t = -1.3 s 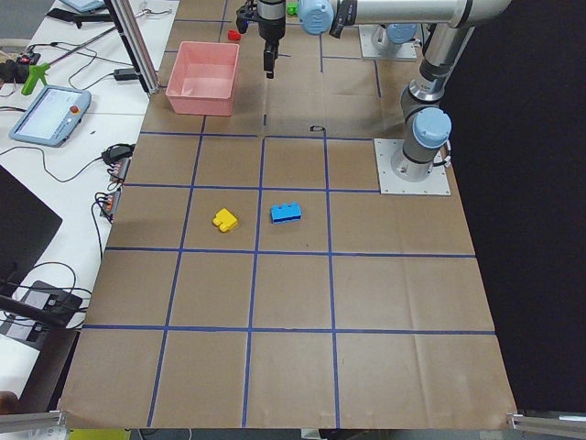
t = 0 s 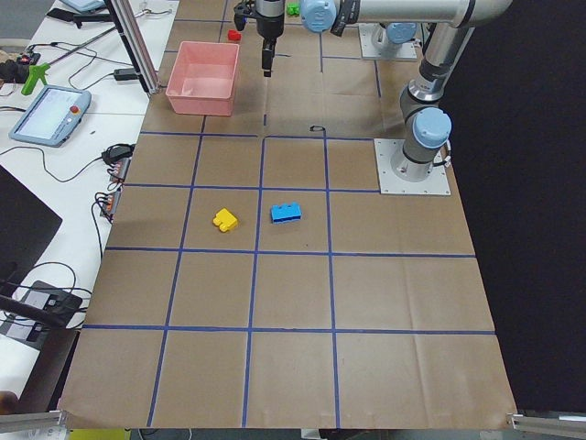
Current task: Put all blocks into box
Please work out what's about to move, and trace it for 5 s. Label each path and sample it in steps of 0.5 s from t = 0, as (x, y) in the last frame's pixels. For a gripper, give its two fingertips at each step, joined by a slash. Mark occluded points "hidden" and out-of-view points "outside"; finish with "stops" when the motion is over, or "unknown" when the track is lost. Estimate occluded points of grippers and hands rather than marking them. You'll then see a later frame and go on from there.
blue block: (286, 213) (286, 213) (286, 213) (286, 213) (286, 213) (286, 213) (286, 213) (286, 213) (286, 213) (272, 203) (254, 183)
robot's left gripper: (268, 77)/(271, 59) (265, 111)/(262, 90) (270, 168)/(261, 145) (277, 198)/(266, 176) (282, 210)/(272, 188) (283, 216)/(274, 195) (282, 220)/(274, 199) (285, 221)/(277, 201) (283, 220)/(278, 206) (271, 216)/(266, 201) (240, 187)/(238, 172)
robot's right gripper: outside outside outside outside outside (292, 1)/outside (295, 6)/outside (295, 11)/(291, 2) stops

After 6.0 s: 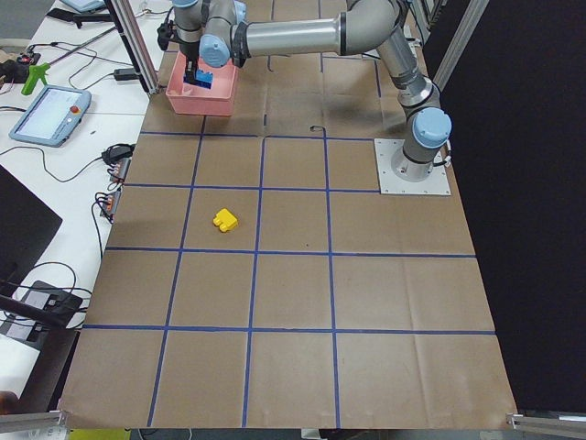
blue block: (199, 79) (199, 86) hidden hidden hidden hidden (194, 94) (194, 94) (194, 94) (194, 94) hidden
robot's left gripper: (194, 81)/(196, 69) (196, 75)/(198, 62) (190, 73)/(191, 54) (186, 83)/(186, 62) (188, 132)/(191, 109) (193, 183)/(203, 159) (196, 201)/(216, 182) (204, 216)/(224, 199) (213, 228)/(233, 211) (214, 230)/(234, 213) (218, 228)/(231, 217)
robot's right gripper: outside outside outside (207, 18)/(197, 12) (211, 47)/(200, 43) (207, 46)/(193, 40) (209, 42)/(192, 34) (213, 18)/(203, 8) (226, 17)/(224, 4) (234, 31)/(236, 19) (238, 37)/(241, 26)

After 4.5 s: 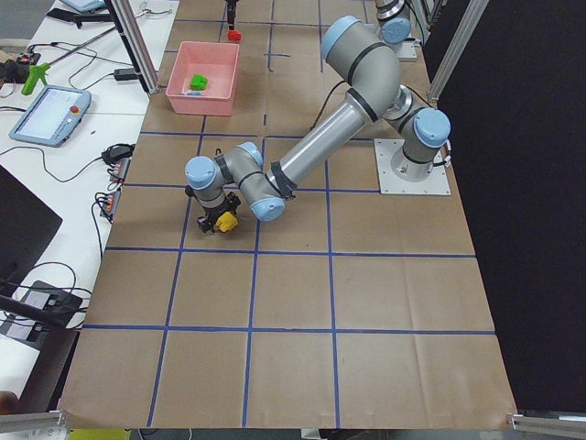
yellow block: (226, 221) (220, 211) (210, 195) (201, 180) (199, 131) (198, 81) (200, 85) (204, 88) stops
red block: (234, 35) (234, 35) (234, 35) (234, 35) hidden hidden hidden hidden hidden hidden (208, 40)
robot's left gripper: (214, 230)/(234, 213) (218, 228)/(231, 217) (213, 226)/(225, 214) (196, 194)/(207, 181) (188, 136)/(195, 123) (196, 89)/(198, 78) (195, 81)/(197, 69) (189, 81)/(192, 63) (192, 81)/(197, 62) (225, 80)/(231, 60) (261, 75)/(266, 56)
robot's right gripper: (235, 32)/(237, 20) (238, 38)/(241, 26) (235, 39)/(238, 28) (235, 41)/(237, 31) (234, 37)/(235, 33) (225, 16)/(226, 11) (217, 1)/outside (212, 4)/outside (214, 14)/(211, 9) (215, 42)/(211, 36) (217, 55)/(210, 43)

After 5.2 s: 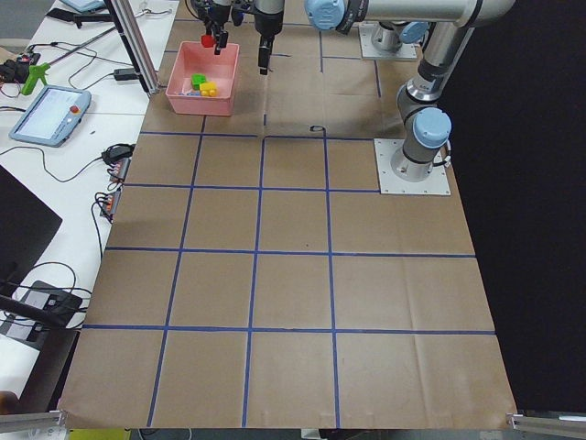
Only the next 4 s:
red block: (208, 40) (210, 54) (212, 68) (214, 81) stops
robot's right gripper: (218, 55)/(209, 41) (217, 55)/(208, 40) (217, 54)/(208, 40) (221, 43)/(213, 29) (247, 7)/outside outside (293, 9)/outside outside outside

